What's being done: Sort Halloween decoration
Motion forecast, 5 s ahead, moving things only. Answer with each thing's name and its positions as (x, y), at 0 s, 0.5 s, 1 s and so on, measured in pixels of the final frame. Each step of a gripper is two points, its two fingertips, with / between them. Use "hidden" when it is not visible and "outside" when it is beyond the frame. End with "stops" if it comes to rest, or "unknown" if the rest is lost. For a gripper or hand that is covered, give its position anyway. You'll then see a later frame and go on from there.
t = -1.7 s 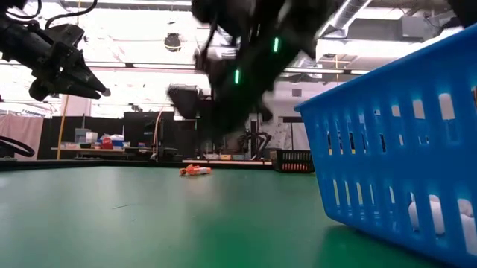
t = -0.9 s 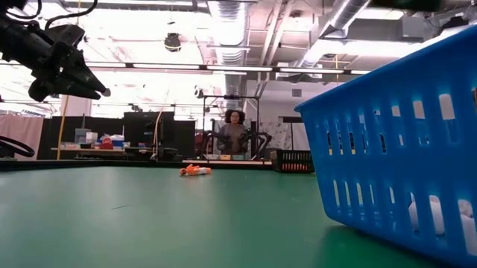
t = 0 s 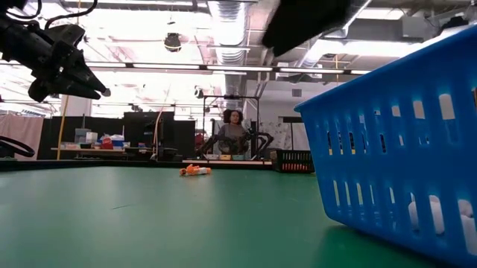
orange mummy figure: (189, 170) (189, 170) (189, 170) (187, 171) (181, 171) (173, 171) (166, 170) (165, 170) (164, 170) stops
white ghost figure: (199, 171) (199, 171) (199, 171) (197, 171) (192, 171) (186, 172) (182, 172) (181, 172) (181, 172) (187, 151) (204, 47)
robot's right gripper: (264, 46)/(273, 53) (181, 105)/(186, 107) (187, 163)/(191, 161) (186, 171)/(188, 167) (170, 152)/(173, 148) (171, 145)/(174, 142) (177, 150)/(181, 146) (179, 166)/(185, 162) (182, 177)/(187, 175) (187, 156)/(188, 156) (196, 49)/(196, 51)

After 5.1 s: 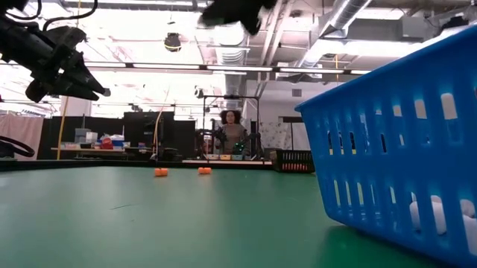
robot's right gripper: (203, 22)/(203, 24) outside outside outside outside/(408, 32) (211, 23)/(212, 36) (189, 73)/(192, 80) (195, 135)/(201, 135) (196, 154)/(203, 154) (195, 170)/(203, 170) (201, 174)/(205, 174)

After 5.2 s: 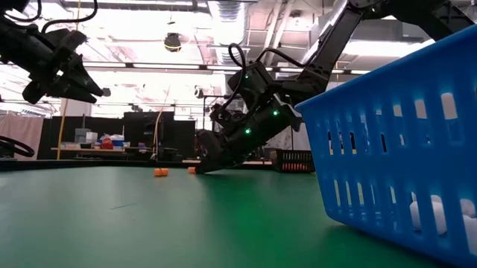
orange mummy figure: (195, 170) (192, 165) (195, 110) (238, 83) (277, 87) (284, 131) (291, 158) (293, 166) stops
robot's right gripper: (202, 174)/(204, 173) (200, 162)/(201, 162) (201, 109)/(201, 109) (247, 69)/(247, 69) (282, 82)/(283, 82) (286, 130)/(286, 130) (292, 154)/(293, 154) (292, 154)/(296, 153) (270, 98)/(274, 100) (213, 41)/(215, 46) (160, 84)/(167, 89)

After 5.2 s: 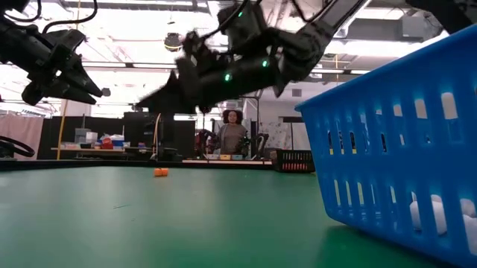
orange mummy figure: (161, 172) (164, 172) (167, 172) (172, 172) (187, 173) (203, 181) (204, 188) (204, 188) (204, 188) (214, 188) (218, 187)
robot's right gripper: (142, 98)/(153, 104) (145, 155)/(160, 156) (150, 180)/(165, 179) (157, 185)/(165, 184) (157, 166)/(159, 166) (163, 101)/(164, 102) (222, 57)/(215, 73) (194, 129)/(192, 139) (200, 199)/(198, 194) (199, 198)/(201, 196) (198, 184)/(198, 184)

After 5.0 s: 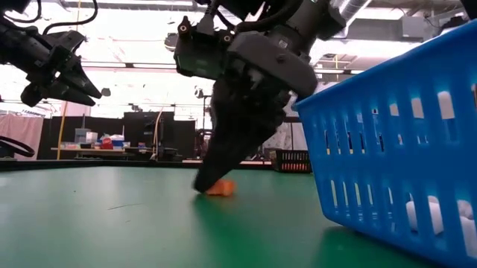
orange mummy figure: (218, 187) (254, 153) (279, 95) (294, 76) (291, 115) (292, 142) (294, 164) stops
robot's left gripper: (95, 103)/(100, 97) (95, 103)/(100, 97) (95, 103)/(100, 97) (95, 103)/(100, 97) (95, 103)/(100, 97) (95, 102)/(100, 97) (95, 102)/(100, 97) (96, 101)/(102, 95) (104, 91)/(109, 84) (124, 30)/(123, 20) (112, 35)/(113, 25)
robot's right gripper: (198, 184)/(198, 184) (232, 154)/(230, 154) (269, 101)/(267, 102) (285, 75)/(286, 76) (282, 112)/(283, 112) (289, 143)/(292, 143) (288, 145)/(294, 145) (281, 105)/(288, 108) outside/(313, 17) outside outside

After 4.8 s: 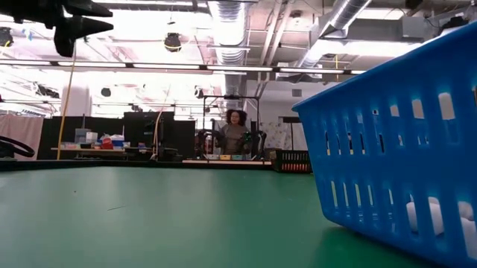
robot's left gripper: (114, 27)/(114, 17) (118, 55)/(119, 46) (124, 80)/(123, 70) (117, 74)/(115, 65) (107, 66)/(102, 55) (107, 65)/(101, 56) (109, 70)/(105, 61) stops
robot's right gripper: outside outside (396, 6)/(378, 29) (388, 38)/(372, 57) (384, 59)/(370, 73) (385, 67)/(370, 80) stops

